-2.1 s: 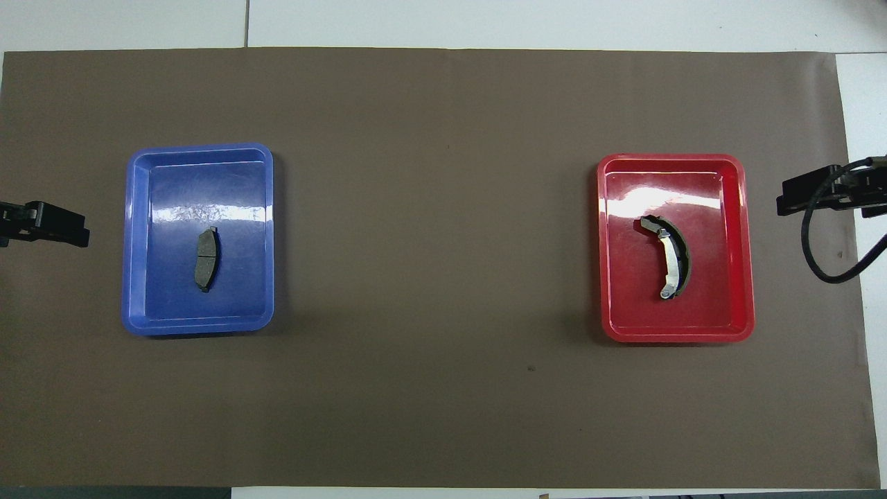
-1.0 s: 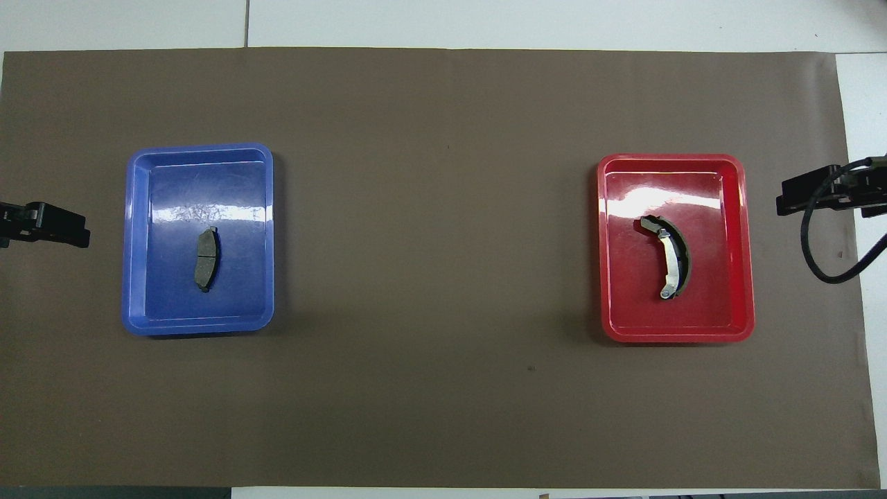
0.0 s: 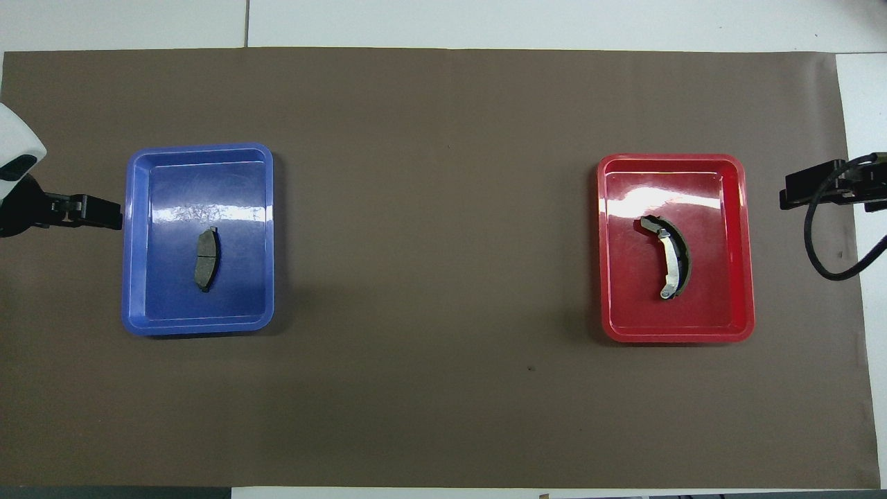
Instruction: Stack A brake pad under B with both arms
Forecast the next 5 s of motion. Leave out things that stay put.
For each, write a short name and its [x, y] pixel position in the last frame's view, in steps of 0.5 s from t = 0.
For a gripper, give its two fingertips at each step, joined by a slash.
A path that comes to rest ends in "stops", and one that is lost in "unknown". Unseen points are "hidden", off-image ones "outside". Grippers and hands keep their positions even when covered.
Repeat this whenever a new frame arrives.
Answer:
small dark grey brake pad: [206, 259] [206, 259] [206, 259] [206, 259] [215, 253] [292, 245] [391, 253] [412, 255] stops
curved black and silver brake shoe: [668, 256] [668, 256] [668, 256] [668, 256] [668, 256] [669, 255] [676, 247] [671, 227] [583, 229] hidden hidden
robot's left gripper: [108, 218]/[38, 217] [180, 238]/[122, 234] [213, 256]/[163, 252] [221, 256]/[190, 253] [211, 246]/[191, 243] [305, 236]/[284, 236] [407, 246]/[388, 247] [427, 245]/[391, 246] [331, 214]/[277, 217] [210, 222]/[146, 221] [141, 236]/[71, 232]
robot's right gripper: [868, 200]/[787, 198] [856, 200]/[777, 199] [755, 208]/[695, 210] [696, 234]/[647, 243] [696, 248]/[650, 255] [682, 254]/[657, 257] [686, 253]/[664, 256] [698, 226]/[673, 227] [606, 233]/[581, 231] [497, 237]/[473, 236] [447, 248]/[425, 248]

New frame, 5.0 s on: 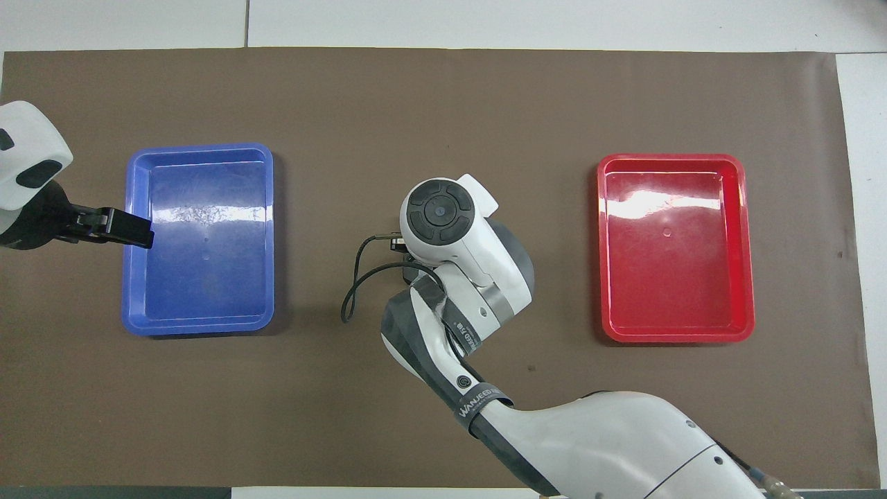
robot's left gripper: [141, 236]/[71, 233] [99, 238]/[27, 235] [98, 243]/[27, 240] [79, 246]/[8, 241] stops
robot's right gripper: [446, 249]/[424, 249] [438, 254]/[416, 254] [436, 252]/[414, 253] [447, 253]/[402, 252] [539, 192]/[484, 180] [690, 194]/[626, 181] [821, 206]/[747, 192] [864, 230]/[781, 222] [868, 226]/[785, 222] [866, 227]/[783, 225] [873, 216]/[790, 215]

